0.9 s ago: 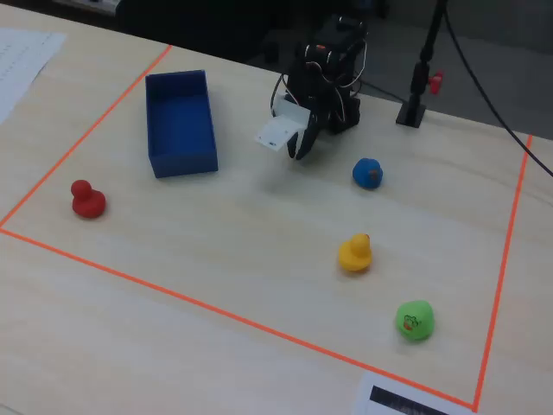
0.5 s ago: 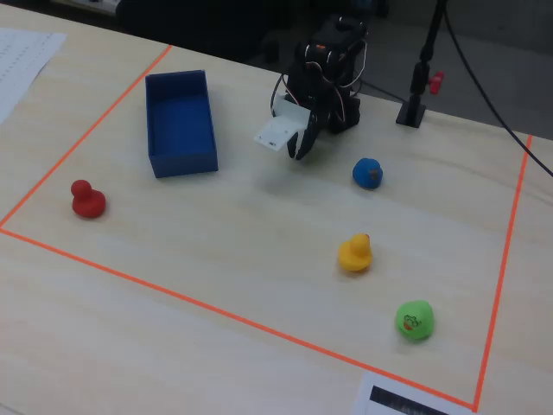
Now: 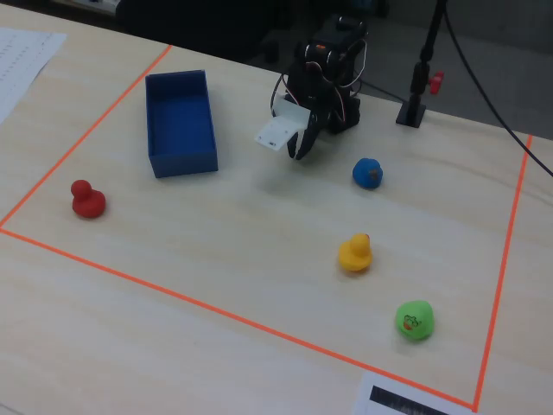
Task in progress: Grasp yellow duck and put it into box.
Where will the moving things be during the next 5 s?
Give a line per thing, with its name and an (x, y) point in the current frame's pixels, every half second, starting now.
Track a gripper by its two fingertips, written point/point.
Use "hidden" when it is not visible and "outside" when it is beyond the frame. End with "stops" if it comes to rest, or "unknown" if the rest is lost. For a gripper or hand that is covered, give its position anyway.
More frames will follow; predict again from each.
yellow rubber duck: (355, 253) (355, 253) (355, 253) (355, 253) (355, 253) (355, 253) (355, 253) (354, 252) (270, 189) (182, 122) (157, 98)
gripper: (295, 160)/(295, 160) (295, 160)/(295, 160) (295, 160)/(295, 160) (295, 160)/(296, 160) (301, 121)/(350, 135) (355, 177)/(411, 194) (351, 221)/(404, 243) (342, 248)/(385, 267) (306, 217)/(311, 220) (149, 112)/(150, 115) (156, 99)/(156, 107)

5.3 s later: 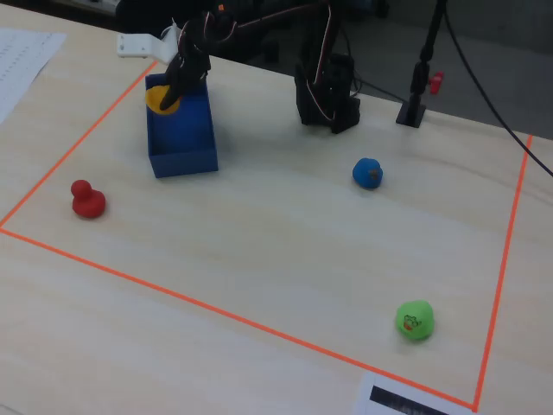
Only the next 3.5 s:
yellow rubber duck: (163, 98) (172, 122) (175, 131) stops
gripper: (159, 96)/(160, 107) (160, 94)/(161, 124) (217, 113)/(233, 123) (277, 145)/(319, 158) (303, 161)/(344, 176) (302, 163)/(302, 163) (301, 163)/(303, 164) unknown

